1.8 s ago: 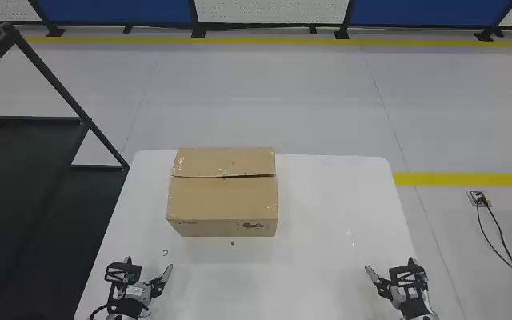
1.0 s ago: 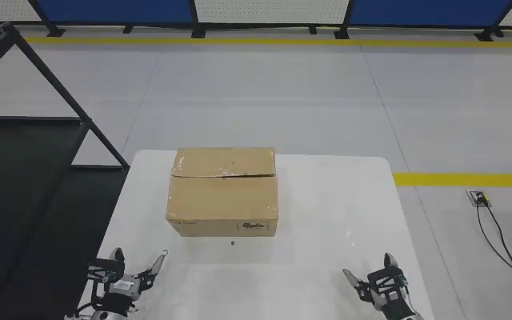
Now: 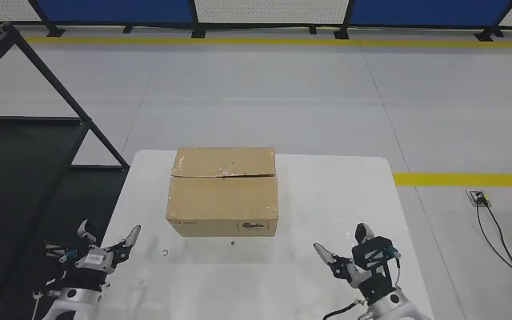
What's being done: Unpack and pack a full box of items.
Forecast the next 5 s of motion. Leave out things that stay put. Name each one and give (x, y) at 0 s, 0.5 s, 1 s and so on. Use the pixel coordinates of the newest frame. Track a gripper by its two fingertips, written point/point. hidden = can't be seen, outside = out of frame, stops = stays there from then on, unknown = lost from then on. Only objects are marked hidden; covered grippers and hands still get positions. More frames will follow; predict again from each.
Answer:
robot's left gripper: (86, 222)/(142, 228) (89, 190)/(142, 192) (94, 182)/(146, 183) (106, 170)/(156, 170) (126, 169)/(171, 173) (133, 172)/(176, 178) (132, 173)/(176, 180) (134, 173)/(177, 180) (133, 175)/(177, 182) stops
robot's right gripper: (310, 249)/(360, 227) (287, 213)/(321, 194) (278, 203)/(305, 193) (277, 180)/(300, 182) (267, 173)/(288, 180) (270, 169)/(291, 173) (264, 182)/(285, 181) (263, 203)/(276, 194) (265, 189)/(277, 187) (269, 178)/(282, 179) (266, 189)/(276, 187)

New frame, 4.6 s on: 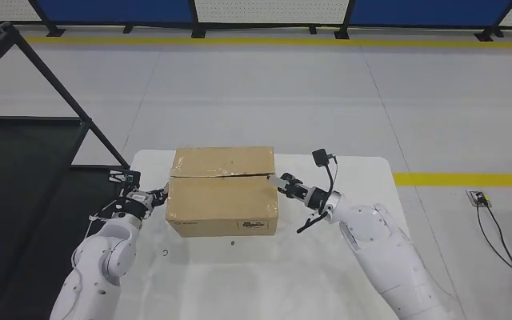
brown cardboard box: (222, 192) (221, 193) (220, 194) (220, 195) (223, 197) (229, 205) (229, 215) (223, 223) (222, 223) (222, 224) (221, 228)
robot's left gripper: (132, 176)/(176, 183) (132, 179)/(176, 186) (124, 184)/(170, 190) (123, 186)/(169, 194) (121, 187)/(167, 193) (112, 181)/(159, 186) (114, 178)/(162, 183) (114, 178)/(161, 182) (105, 174)/(151, 177) (111, 171)/(153, 172) (140, 179)/(175, 202)
robot's right gripper: (268, 179)/(280, 180) (267, 191)/(277, 189) (273, 200)/(276, 194) (264, 203)/(274, 192) (260, 192)/(261, 192) (266, 205)/(267, 204) (265, 224)/(265, 224) (261, 232)/(262, 224) (279, 228)/(276, 206) (281, 226)/(272, 211) (287, 293)/(267, 261)

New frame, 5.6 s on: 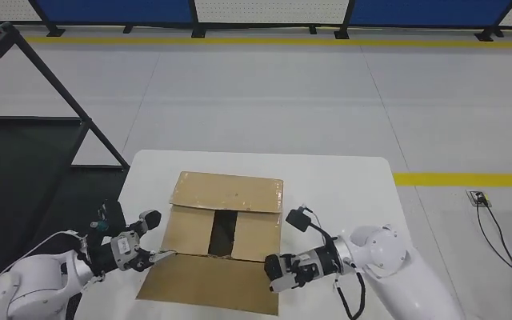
robot's left gripper: (157, 211)/(176, 257) (142, 219)/(164, 261) (143, 228)/(165, 269) (143, 227)/(166, 269) (147, 227)/(169, 270) (146, 228)/(169, 270) (145, 226)/(169, 267) (144, 224)/(168, 264) (145, 227)/(170, 268) (143, 231)/(168, 272) (147, 233)/(172, 271)
robot's right gripper: (273, 292)/(266, 268) (274, 283)/(266, 263) (275, 258)/(264, 245) (275, 220)/(272, 221) (286, 206)/(284, 221) (279, 197)/(277, 214) (268, 170)/(270, 183) (257, 177)/(262, 189) (244, 139)/(259, 157) (244, 142)/(266, 163) (246, 141)/(267, 165)

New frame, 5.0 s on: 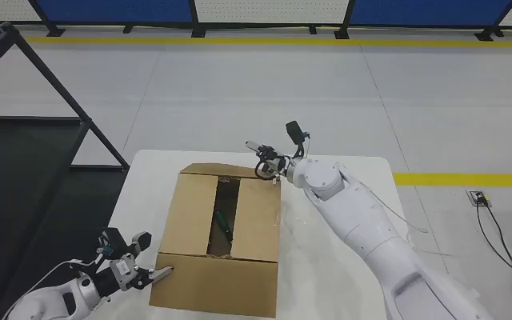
robot's left gripper: (147, 233)/(172, 271) (151, 234)/(177, 270) (152, 230)/(177, 270) (120, 211)/(154, 240) (105, 207)/(142, 225) (97, 211)/(137, 218) (127, 208)/(169, 219) (139, 208)/(180, 222) (102, 210)/(140, 213) (76, 217)/(115, 236) (93, 223)/(135, 242)
robot's right gripper: (246, 141)/(267, 165) (248, 140)/(268, 165) (242, 131)/(254, 157) (212, 175)/(233, 191) (197, 191)/(223, 207) (189, 179)/(208, 200) (181, 178)/(199, 199) (164, 183)/(181, 201) (144, 189)/(163, 206) (130, 194)/(150, 211) (125, 200)/(148, 215)

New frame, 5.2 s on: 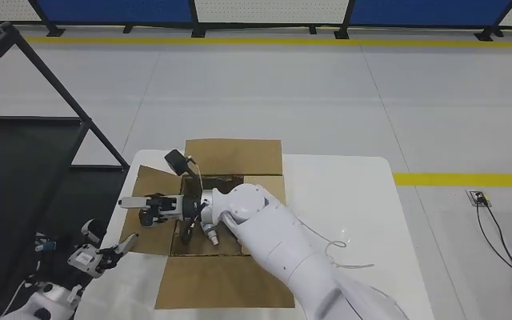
robot's left gripper: (96, 222)/(138, 236) (107, 226)/(149, 236) (127, 221)/(168, 234) (134, 218)/(174, 232) (121, 212)/(163, 224) (72, 192)/(127, 203) (144, 176)/(185, 203) (177, 182)/(213, 206) (222, 205)/(249, 202) (233, 216)/(260, 209) (245, 206)/(271, 199)
robot's right gripper: (122, 202)/(143, 214) (150, 171)/(156, 178) (192, 160)/(186, 165) (216, 163)/(205, 165) (223, 165)/(211, 166) (235, 173)/(224, 170) (309, 174)/(279, 165) (341, 169)/(302, 159) (326, 216)/(291, 189) (326, 229)/(292, 200) (320, 263)/(288, 224)

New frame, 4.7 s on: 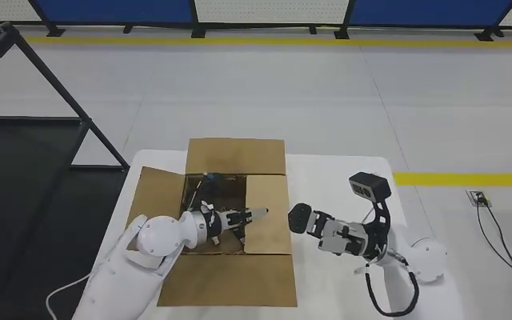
robot's left gripper: (240, 217)/(268, 209) (246, 199)/(272, 196) (244, 192)/(273, 191) (246, 212)/(273, 207) (258, 195)/(284, 194) (285, 184)/(319, 188) (305, 185)/(340, 187) (292, 170)/(325, 172) (212, 170)/(230, 165) (202, 175)/(215, 170) (209, 178)/(225, 173)
robot's right gripper: (324, 247)/(289, 213) (318, 266)/(288, 225) (307, 244)/(300, 219) (306, 254)/(296, 222) (309, 268)/(297, 231) (321, 286)/(302, 238) (293, 290)/(290, 241) (301, 246)/(311, 221) (303, 228)/(311, 218) (301, 211)/(312, 213) (302, 216)/(314, 220)

